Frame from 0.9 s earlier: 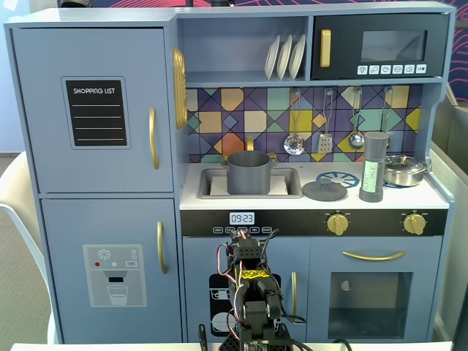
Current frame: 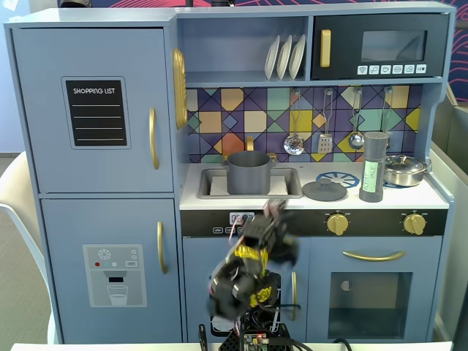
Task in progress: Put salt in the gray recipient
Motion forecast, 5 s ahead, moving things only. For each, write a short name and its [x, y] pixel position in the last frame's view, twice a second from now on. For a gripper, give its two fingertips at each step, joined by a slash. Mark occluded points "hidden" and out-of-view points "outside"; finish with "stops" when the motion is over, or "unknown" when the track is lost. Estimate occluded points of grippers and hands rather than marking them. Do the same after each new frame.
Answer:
gray salt shaker with green label: [373, 167] [373, 167] [373, 167] [373, 166] [367, 157] [316, 122] [246, 123] [241, 133] [240, 133] [237, 123] [235, 122]
black robot gripper: [294, 241]/[284, 238] [348, 197]/[329, 194] [388, 166]/[362, 164] [396, 164]/[366, 164] [383, 154]/[358, 153] [327, 128]/[311, 114] [247, 134]/[249, 112] [236, 141]/[250, 126] [232, 141]/[250, 128] [230, 131]/[248, 118] [228, 130]/[247, 116]

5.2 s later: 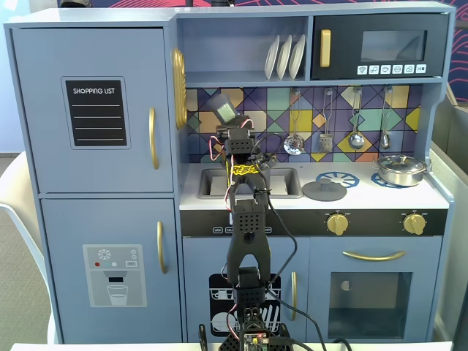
gray salt shaker with green label: [236, 126] [282, 122] [367, 124] [372, 157] [372, 165] stops
black robot gripper: [229, 133]/[247, 119] [285, 134]/[287, 110] [382, 125]/[358, 121] [387, 151]/[363, 151] [387, 158]/[363, 159] [387, 160]/[360, 161] [382, 168]/[356, 164] [307, 195]/[292, 193] [252, 227]/[247, 227] [253, 248]/[248, 248] [252, 249]/[246, 249]

